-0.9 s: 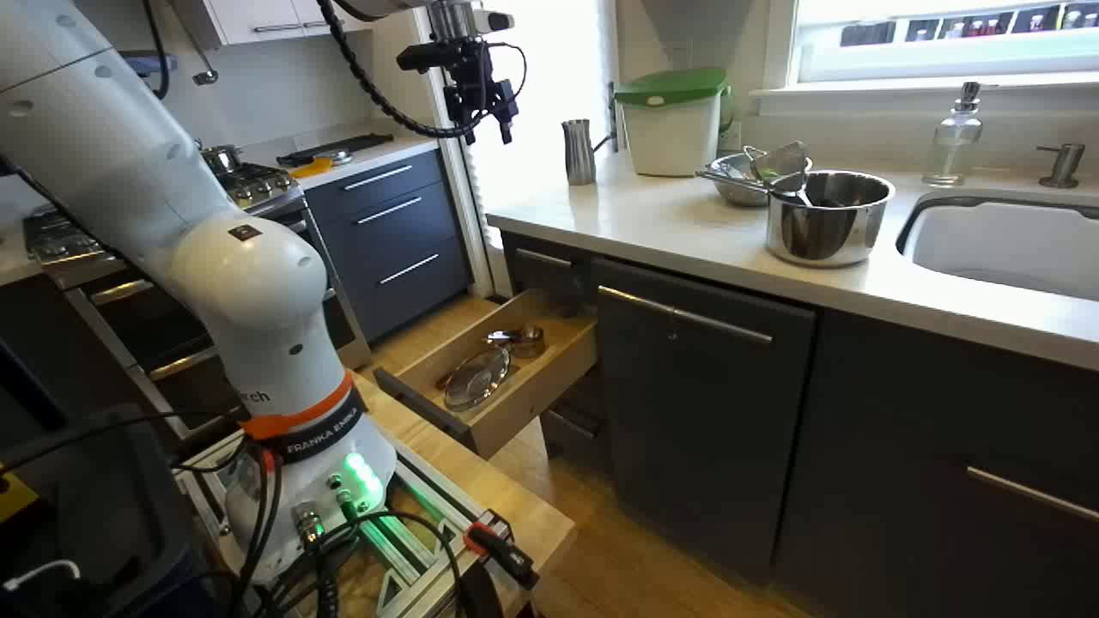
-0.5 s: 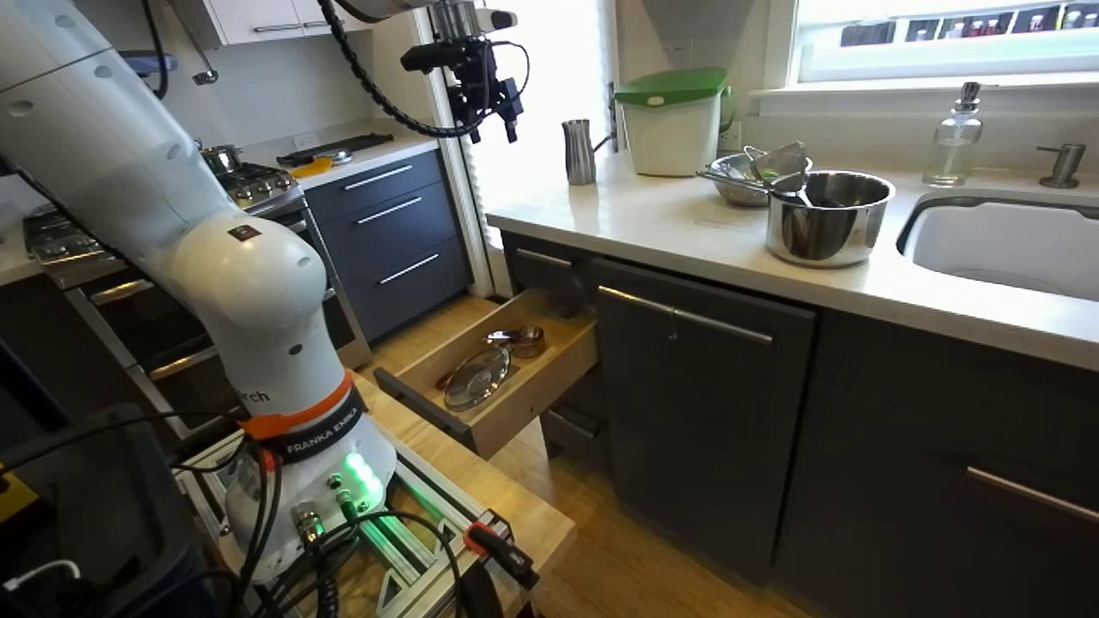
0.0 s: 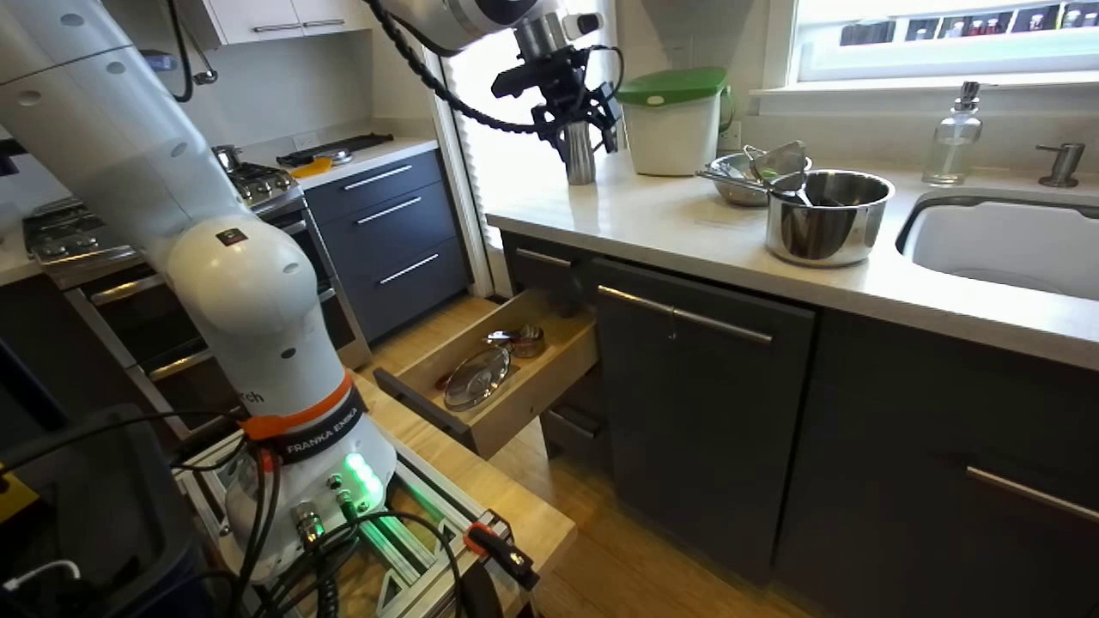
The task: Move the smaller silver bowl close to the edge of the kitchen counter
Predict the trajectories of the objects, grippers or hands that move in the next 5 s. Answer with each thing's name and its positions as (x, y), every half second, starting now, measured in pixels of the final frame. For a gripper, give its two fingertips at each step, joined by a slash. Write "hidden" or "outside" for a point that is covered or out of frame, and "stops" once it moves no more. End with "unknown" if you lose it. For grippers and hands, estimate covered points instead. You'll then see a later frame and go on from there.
small silver bowl: (759, 179) (759, 179) (759, 179) (759, 179) (759, 179) (759, 179) (759, 179) (759, 179) (762, 176) (753, 154) (732, 140)
gripper: (612, 152)/(570, 161) (655, 166)/(607, 179) (655, 164)/(607, 178) (701, 113)/(657, 141) (717, 127)/(681, 153) (740, 139)/(702, 163) (734, 147)/(697, 170) (731, 179)/(709, 191) (724, 185)/(721, 187) (714, 166)/(712, 168) (684, 143)/(681, 145)

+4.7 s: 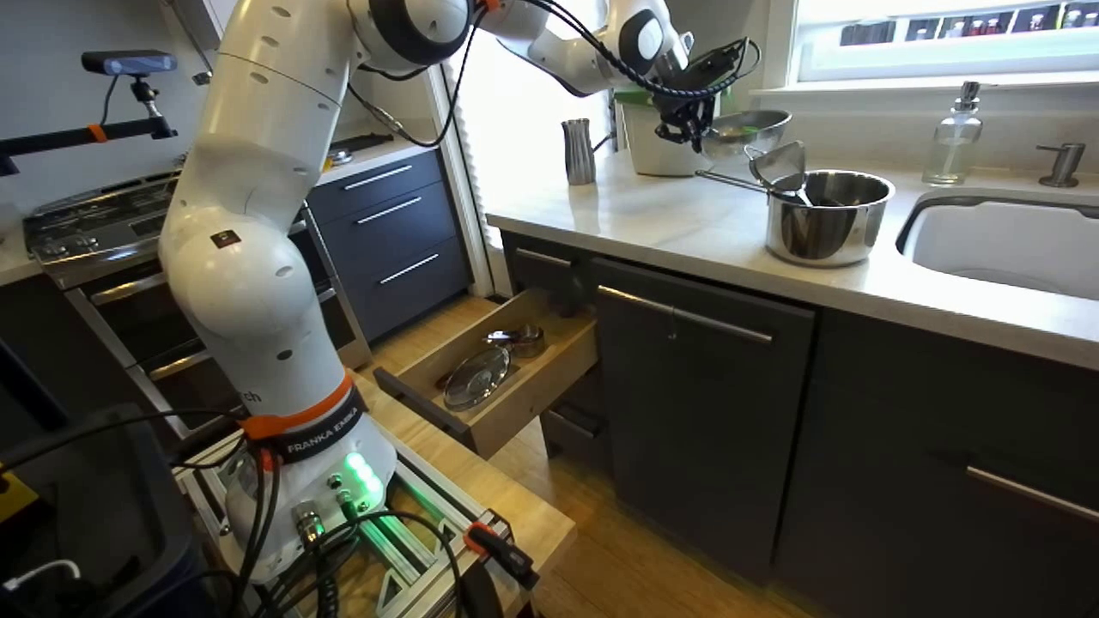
small silver bowl: (744, 137) (721, 143) (700, 155) (677, 160) (658, 154) (647, 156) (640, 165) (628, 173) (609, 184) (597, 191) (602, 191)
gripper: (701, 148)/(699, 150) (669, 149)/(666, 150) (662, 154)/(660, 156) (634, 176)/(631, 177) (621, 155)/(618, 157) (608, 164)/(606, 165) (607, 167)/(605, 168) (596, 174)/(594, 175) (572, 187)/(570, 188) stops

